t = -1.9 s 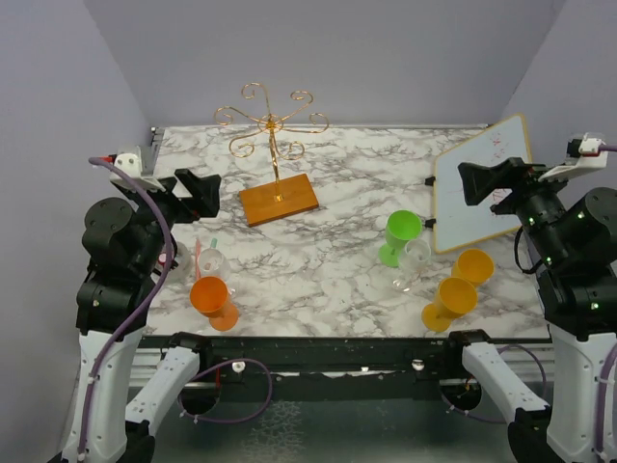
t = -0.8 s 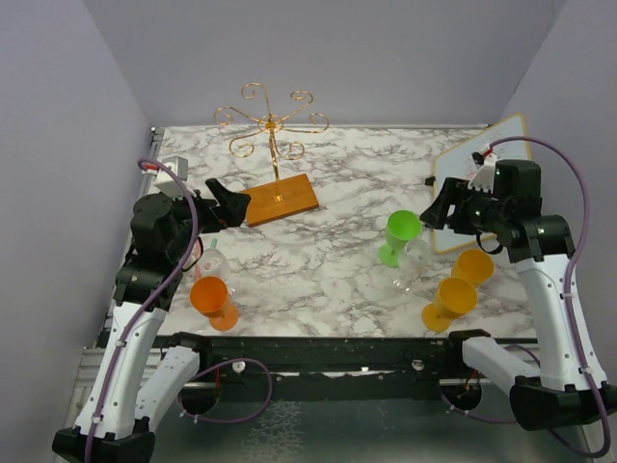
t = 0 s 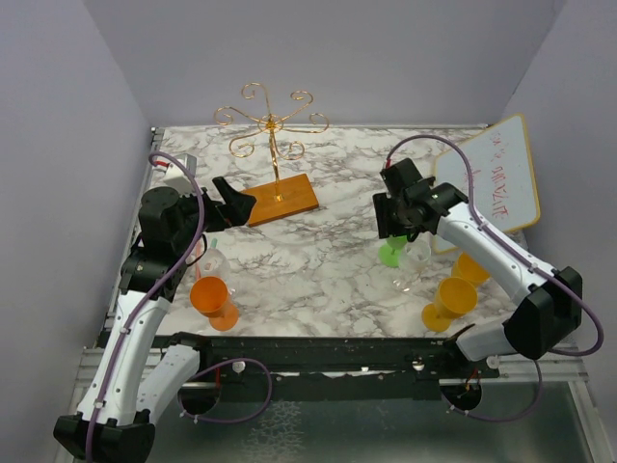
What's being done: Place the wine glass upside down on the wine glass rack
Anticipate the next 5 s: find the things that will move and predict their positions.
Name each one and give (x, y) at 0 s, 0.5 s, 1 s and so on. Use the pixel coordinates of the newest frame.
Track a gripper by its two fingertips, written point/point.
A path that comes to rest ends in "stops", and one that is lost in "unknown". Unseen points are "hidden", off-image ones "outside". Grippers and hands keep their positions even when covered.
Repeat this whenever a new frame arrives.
green wine glass: (400, 235) (398, 232) (361, 208) (310, 214) (276, 222) (274, 212) (271, 213) (266, 214) stops
robot's left gripper: (224, 202)/(254, 197) (224, 202)/(254, 198) (236, 223)/(261, 211) (259, 235)/(269, 215) (259, 228)/(263, 212) (254, 223)/(257, 209) (251, 216)/(253, 205) (250, 209)/(250, 207) (252, 206)/(252, 203) (254, 196)/(254, 194) (246, 193)/(246, 191)
robot's right gripper: (381, 233)/(399, 230) (386, 230)/(386, 230) (356, 205)/(357, 205) (307, 223)/(307, 223) (268, 240)/(268, 240) (267, 229)/(268, 229) (263, 232)/(264, 232) (258, 236)/(258, 236) (260, 236)/(260, 236) (254, 249)/(265, 239) (288, 241)/(304, 230)

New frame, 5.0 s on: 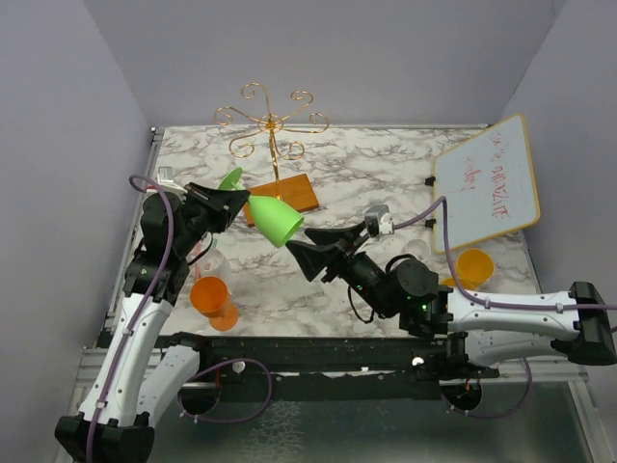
green wine glass: (265, 211) (245, 200) (218, 182) (215, 162) (232, 157) (237, 153) (239, 148) (239, 143) (245, 145) (243, 144) (240, 142)
robot's left gripper: (246, 193)/(247, 191) (217, 179)/(219, 179) (208, 164)/(210, 164) (208, 139)/(210, 139) (229, 135)/(231, 135) (235, 140)/(237, 140) (235, 134)/(237, 135) (230, 125)/(231, 125) (238, 128)/(240, 129) (235, 127)/(237, 127) (233, 122)/(235, 122)
robot's right gripper: (288, 241)/(303, 229) (300, 241)/(317, 231) (303, 239)/(320, 230) (306, 238)/(324, 228) (310, 235)/(328, 225) (310, 235)/(328, 225) (308, 235)/(326, 225) (304, 236)/(322, 226) (304, 235)/(322, 225) (297, 222)/(316, 214) (295, 225)/(314, 217)

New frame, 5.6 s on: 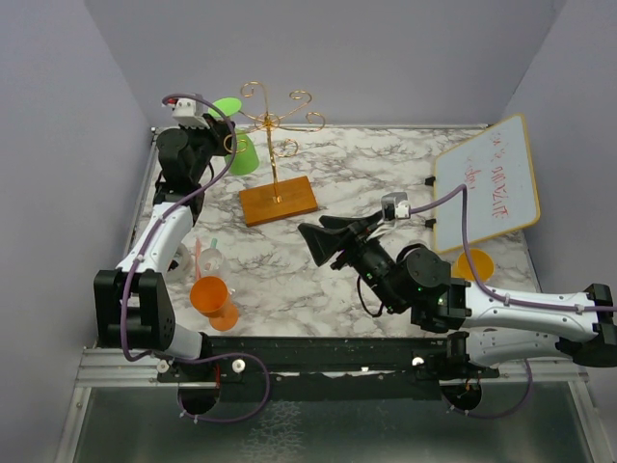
green wine glass: (236, 139) (233, 140) (236, 141) (229, 139) (224, 141) (223, 142) (226, 144) (232, 141) stops
robot's left gripper: (227, 121)/(229, 121) (224, 122)/(226, 122) (227, 123)/(229, 123) (218, 121)/(220, 121) (219, 124)/(221, 124) (218, 125)/(220, 125) (226, 130)/(228, 131) (218, 138)/(235, 143) (186, 165)/(222, 164) (180, 219)/(212, 208) (206, 248)/(219, 244)
robot's right gripper: (300, 224)/(318, 216) (303, 224)/(321, 217) (306, 225)/(323, 217) (307, 226)/(324, 218) (308, 226)/(325, 219) (309, 226)/(325, 219) (309, 227)/(326, 220) (312, 226)/(328, 219) (324, 235)/(341, 229) (346, 242)/(367, 239) (327, 255)/(352, 251)

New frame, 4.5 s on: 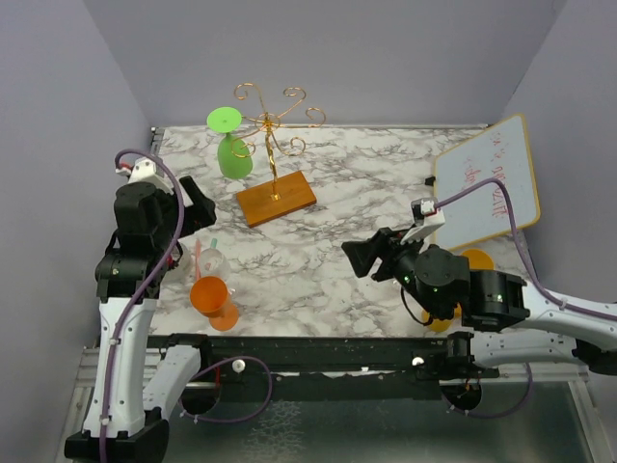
clear wine glass: (215, 270) (215, 270) (215, 270) (223, 265) (245, 250) (262, 232) (271, 219) (272, 214) (276, 212) (289, 214) (326, 205)
robot's left gripper: (179, 213)/(212, 201) (204, 247)/(217, 243) (216, 260)/(226, 257) (225, 259)/(227, 259) (246, 245)/(246, 245) (266, 227)/(266, 227) (268, 227)/(268, 227) (269, 226)/(269, 226) (269, 225)/(269, 225) (258, 230)/(273, 231) (246, 215)/(269, 216)
robot's right gripper: (345, 242)/(366, 239) (329, 253)/(354, 249) (313, 251)/(337, 249) (303, 249)/(325, 247) (302, 243)/(320, 248) (305, 230)/(314, 247) (292, 220)/(296, 236) (283, 209)/(286, 221) (283, 212)/(283, 212) (301, 209)/(301, 209) (342, 183)/(342, 183)

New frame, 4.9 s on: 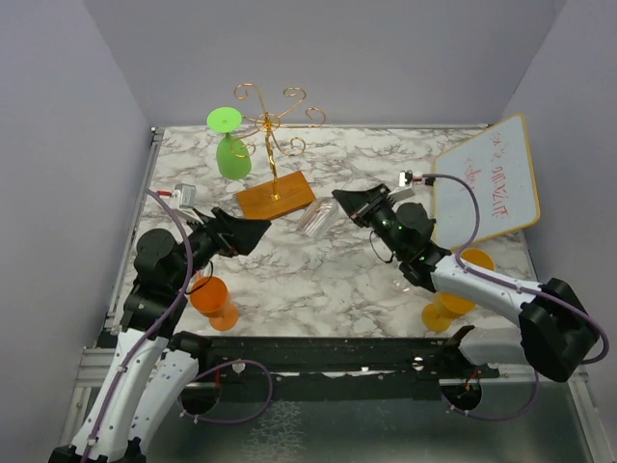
clear wine glass: (323, 210) (347, 166) (335, 140) (324, 132) (316, 129) (312, 133) (308, 139) (307, 150) (309, 152) (313, 147) (317, 144)
robot's left gripper: (247, 219)/(269, 220) (238, 206)/(265, 204) (222, 192)/(253, 189) (223, 186)/(254, 180) (220, 180)/(253, 174) (218, 179)/(251, 173) (216, 178)/(250, 172) (219, 179)/(252, 172) (218, 179)/(252, 172) (217, 181)/(251, 176) (217, 184)/(251, 179)
robot's right gripper: (337, 191)/(337, 191) (349, 152)/(349, 152) (334, 129)/(334, 128) (324, 123)/(325, 123) (312, 125)/(312, 125) (307, 129)/(307, 129) (302, 131)/(302, 130) (299, 141)/(299, 140) (302, 146)/(302, 146) (308, 140)/(308, 139) (313, 133)/(313, 132)

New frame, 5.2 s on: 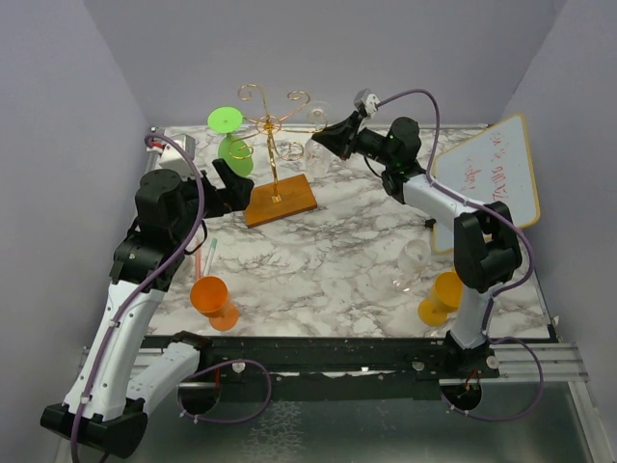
clear wine glass: (412, 263) (412, 263) (412, 263) (412, 263) (412, 263) (411, 263) (407, 260) (377, 242) (342, 216) (333, 203) (329, 205)
robot's left gripper: (216, 186)/(251, 181) (215, 188)/(250, 183) (211, 192)/(246, 188) (210, 208)/(245, 208) (220, 225)/(253, 222) (227, 233)/(257, 226) (232, 238)/(260, 228) (239, 238)/(264, 225) (260, 234)/(280, 221) (280, 221)/(294, 218) (284, 217)/(294, 216)
robot's right gripper: (313, 134)/(314, 134) (309, 143)/(315, 131) (319, 158)/(332, 140) (377, 170)/(402, 162) (413, 236)/(434, 236) (420, 246)/(432, 247) (428, 248)/(429, 249) (398, 234)/(398, 235) (372, 211)/(372, 211) (364, 209)/(364, 209) (361, 209)/(361, 210)

